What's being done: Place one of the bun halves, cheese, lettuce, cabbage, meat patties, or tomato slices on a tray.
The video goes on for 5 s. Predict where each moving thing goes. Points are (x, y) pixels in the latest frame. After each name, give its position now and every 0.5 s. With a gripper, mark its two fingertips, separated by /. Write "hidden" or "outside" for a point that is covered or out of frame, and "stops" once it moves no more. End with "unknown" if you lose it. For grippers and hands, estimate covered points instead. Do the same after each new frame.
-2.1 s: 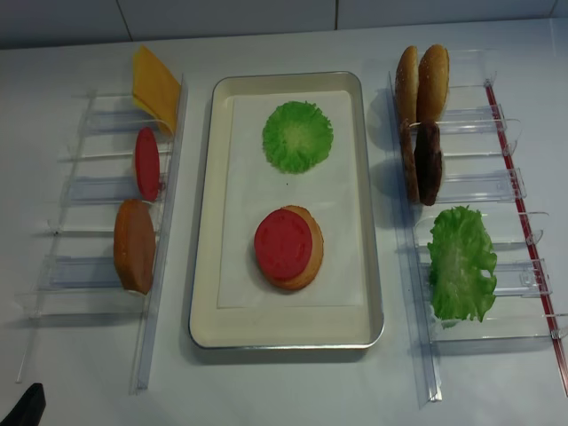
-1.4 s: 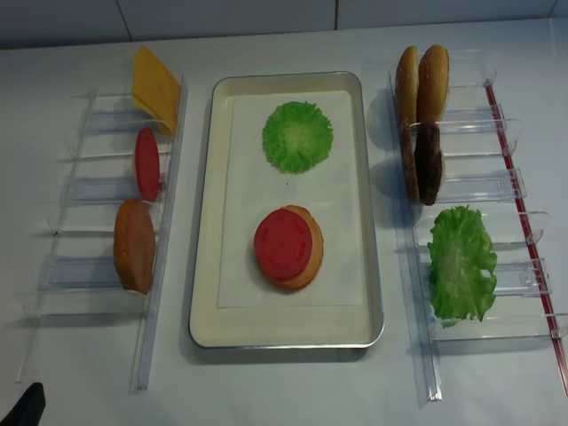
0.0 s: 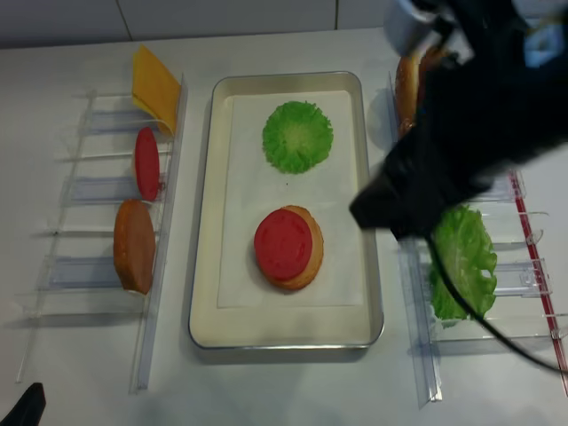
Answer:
brown meat patty: hidden (409, 163) (409, 163) (409, 163) (409, 163) (410, 163) (409, 147) (402, 111) (374, 89) (396, 179) (391, 246)
right gripper: (355, 213)/(399, 229) (377, 149)/(404, 154) (379, 153)/(410, 155) (381, 157)/(416, 156) (385, 156)/(419, 155) (392, 159)/(419, 157) (399, 140)/(416, 139) (393, 98)/(412, 97) (364, 69)/(384, 70) (387, 177)/(406, 177) (389, 258)/(405, 257)

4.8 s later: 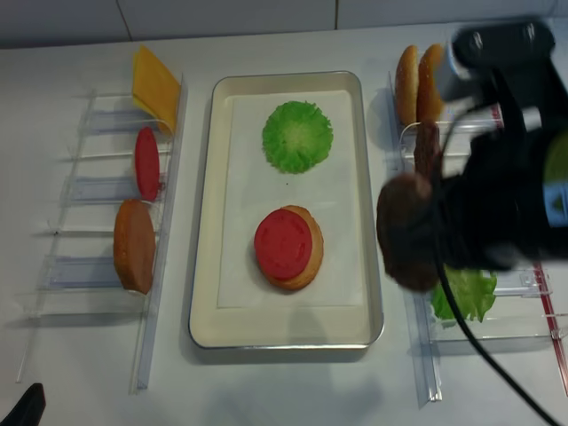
brown meat patty: (409, 233) (366, 263) (360, 234) (326, 224) (301, 227) (292, 231) (283, 233) (281, 233) (285, 235) (282, 231) (287, 227)
right gripper: (401, 241)/(419, 241) (372, 279)/(385, 277) (366, 232)/(376, 236) (334, 212)/(342, 219) (311, 213)/(318, 220) (301, 215)/(308, 223) (292, 217)/(299, 225) (291, 217)/(298, 226) (295, 219)/(302, 227) (292, 215)/(299, 223) (298, 211)/(305, 219)

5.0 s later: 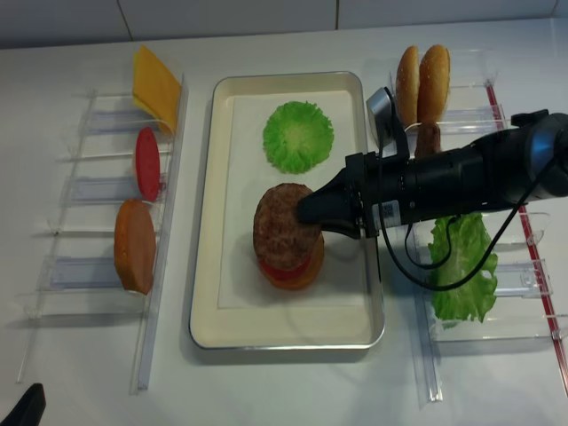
brown meat patty: (287, 227) (294, 230) (296, 231) (294, 231) (292, 228) (287, 230) (287, 232) (289, 236) (292, 239) stops
right gripper: (297, 210)/(304, 218) (303, 214)/(310, 222) (305, 215)/(311, 223) (303, 215)/(309, 223) (300, 211)/(307, 219) (297, 214)/(304, 222) (296, 217)/(303, 225) (295, 217)/(305, 230) (295, 222)/(308, 237) (302, 219)/(313, 230) (313, 204)/(321, 215)

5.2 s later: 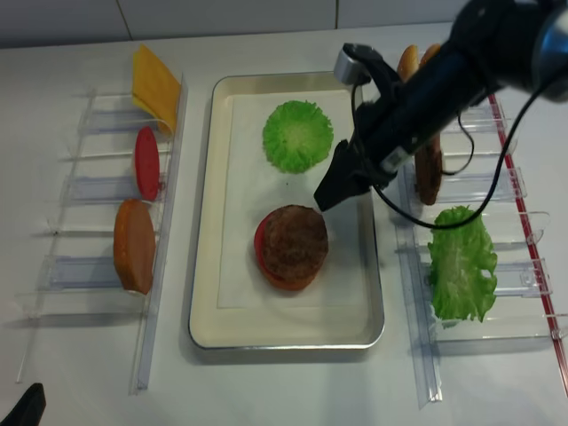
right gripper: (317, 199)/(324, 209) (373, 160)/(388, 169) (428, 121)/(452, 129) (460, 99)/(488, 106) outside outside outside outside outside outside outside

